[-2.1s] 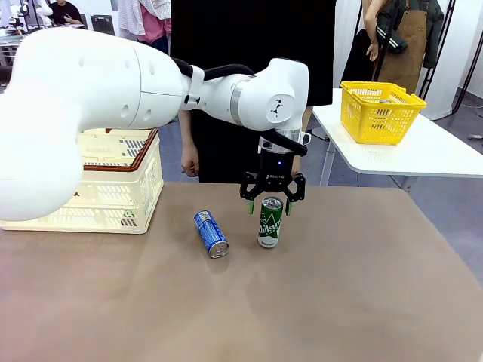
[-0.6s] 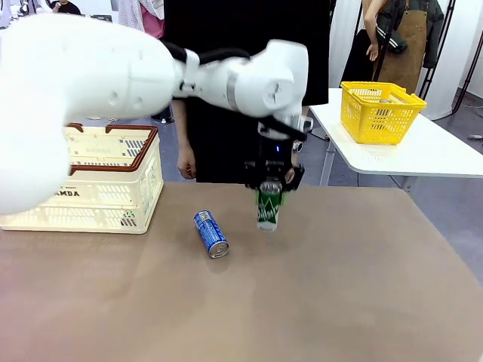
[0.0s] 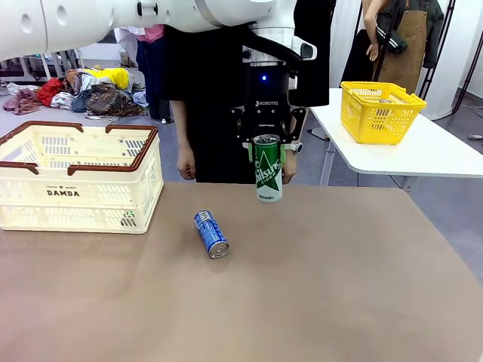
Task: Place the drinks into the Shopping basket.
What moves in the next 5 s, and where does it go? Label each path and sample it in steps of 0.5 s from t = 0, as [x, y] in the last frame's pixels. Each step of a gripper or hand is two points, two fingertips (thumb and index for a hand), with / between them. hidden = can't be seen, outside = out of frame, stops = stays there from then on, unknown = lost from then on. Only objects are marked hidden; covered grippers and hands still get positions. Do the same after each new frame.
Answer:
green Chilsung cider can: [268, 168] [267, 170] [240, 101] [113, 59] [76, 105] [64, 127] [66, 129] [68, 141] [71, 159] [74, 177] [75, 188]
robot's left gripper: [281, 163]/[255, 161] [281, 166]/[255, 164] [249, 93]/[224, 97] [113, 51]/[87, 53] [55, 98]/[27, 99] [74, 120]/[48, 122] [71, 122]/[46, 121] [84, 137]/[63, 134] [88, 159]/[68, 157] [85, 172]/[66, 171] [85, 182]/[66, 181]

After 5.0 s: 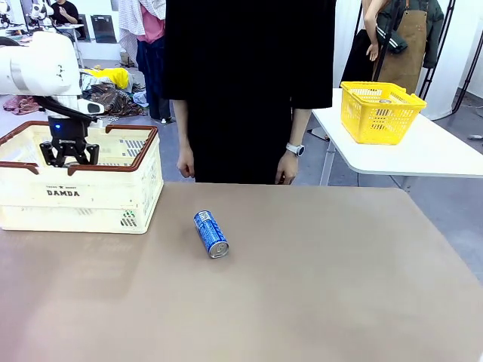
green Chilsung cider can: [75, 188] [78, 203] stops
blue Pocari Sweat can: [382, 118] [382, 118] [382, 118] [382, 118] [382, 118] [382, 118] [382, 118] [382, 118] [382, 118] [382, 116] [384, 103]
hand on the left: [193, 174]/[188, 177] [193, 175]/[189, 179] [194, 176]/[189, 179] [194, 176]/[189, 179] [195, 177]/[190, 179] [196, 178]/[190, 180] [197, 179]/[191, 181] [214, 182]/[208, 185] [234, 183]/[229, 188] [238, 180]/[232, 185] [225, 179]/[219, 183]
hand on the right: [276, 183]/[282, 185] [276, 183]/[282, 185] [276, 183]/[282, 185] [276, 183]/[283, 185] [277, 183]/[284, 185] [278, 183]/[285, 185] [278, 183]/[286, 185] [288, 175]/[290, 178] [337, 99]/[346, 100] [372, 96]/[382, 101] [373, 90]/[382, 94]
robot's left gripper: [85, 182]/[66, 181] [89, 177]/[58, 175] [81, 140]/[47, 139] [54, 63]/[28, 83] outside outside outside outside outside [118, 129]/[86, 147] [212, 182]/[175, 196]

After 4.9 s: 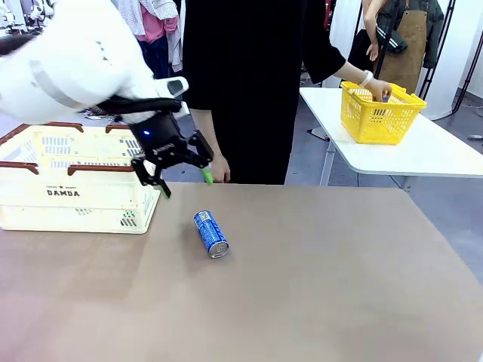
blue Pocari Sweat can: [381, 112] [397, 70] [312, 159] [284, 212] [286, 232] stops
hand on the left: [228, 179]/[222, 183] [212, 179]/[206, 183] [198, 175]/[192, 179] [191, 171]/[186, 174] [191, 169]/[186, 172] [195, 170]/[189, 173] [204, 173]/[198, 175] [207, 172]/[202, 175] [211, 171]/[205, 174] [204, 170]/[198, 174] [191, 170]/[187, 173]
hand on the right: [374, 98]/[380, 102] [373, 59]/[386, 64] [303, 140]/[318, 147] [277, 187]/[285, 204] [279, 208]/[286, 228] [288, 187]/[308, 196] [298, 175]/[302, 178] [293, 178]/[297, 181] [289, 180]/[293, 183] [289, 177]/[292, 180] [284, 169]/[288, 172]
robot's left gripper: [206, 182]/[168, 194] [215, 182]/[177, 196] [229, 204]/[191, 214] [174, 173]/[131, 187] [28, 180]/outside [1, 212]/outside [145, 181]/[104, 208] [219, 189]/[182, 201] [229, 206]/[194, 211] [229, 209]/[195, 212] [228, 216]/[195, 225]

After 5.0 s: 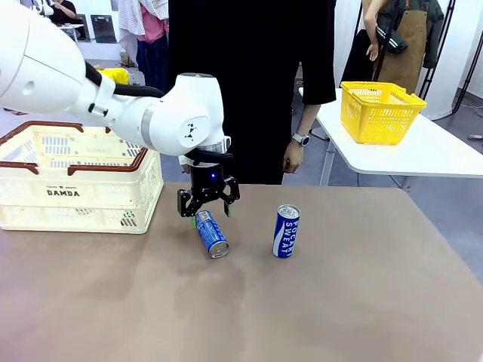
blue Pocari Sweat can: [211, 235] [211, 235] [212, 235] [212, 235] [210, 235] [212, 232] [198, 229] [180, 226] [168, 224] [173, 209] [116, 117]
hand on the right: [284, 169]/[288, 172] [281, 176]/[285, 178] [281, 177]/[284, 179] [279, 179]/[284, 181] [278, 181]/[283, 183] [277, 181]/[282, 183] stops
robot's left gripper: [228, 216]/[195, 225] [225, 217]/[194, 227] [220, 233]/[190, 243] [221, 237]/[193, 246] [217, 241]/[201, 246] [218, 240]/[204, 245] [222, 223]/[206, 227] [201, 231]/[184, 227] [182, 245]/[169, 237] [187, 233]/[174, 226] [133, 136]/[122, 131]

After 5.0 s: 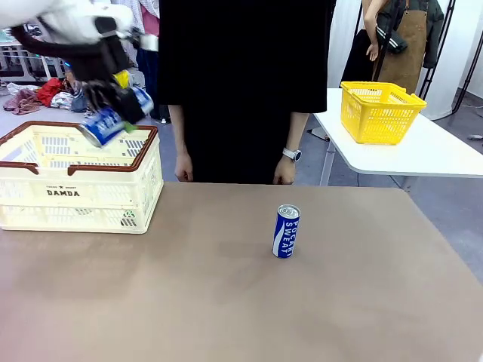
green Chilsung cider can: [78, 207] [78, 207] [78, 207] [78, 207] [78, 207] [78, 207] [78, 207] [75, 209] [66, 212] [57, 214] [55, 215]
blue Pocari Sweat can: [116, 117] [101, 129] [99, 136] [103, 145] [99, 170] [97, 179] [104, 177] [108, 186] [112, 191] stops
robot's left gripper: [133, 136]/[122, 131] [105, 135]/[91, 135] [120, 145]/[106, 146] [122, 154]/[107, 154] [117, 179]/[102, 179] [115, 183]/[101, 183] [120, 179]/[106, 179] [121, 182]/[108, 182] [126, 189]/[102, 190] [127, 184]/[99, 186] [111, 152]/[82, 154]

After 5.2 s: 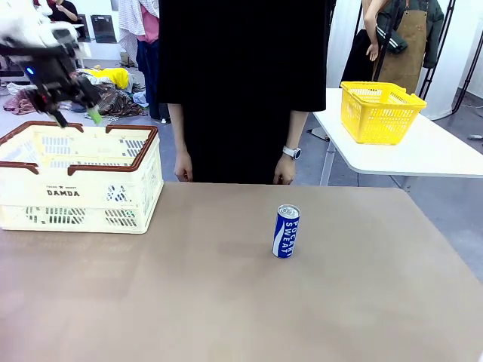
robot's left gripper: [97, 123]/[67, 127] [60, 152]/[33, 158] [8, 182]/outside outside outside outside outside [16, 164]/[0, 179] [166, 147]/[127, 151] [245, 171]/[204, 167] [316, 188]/[276, 191]

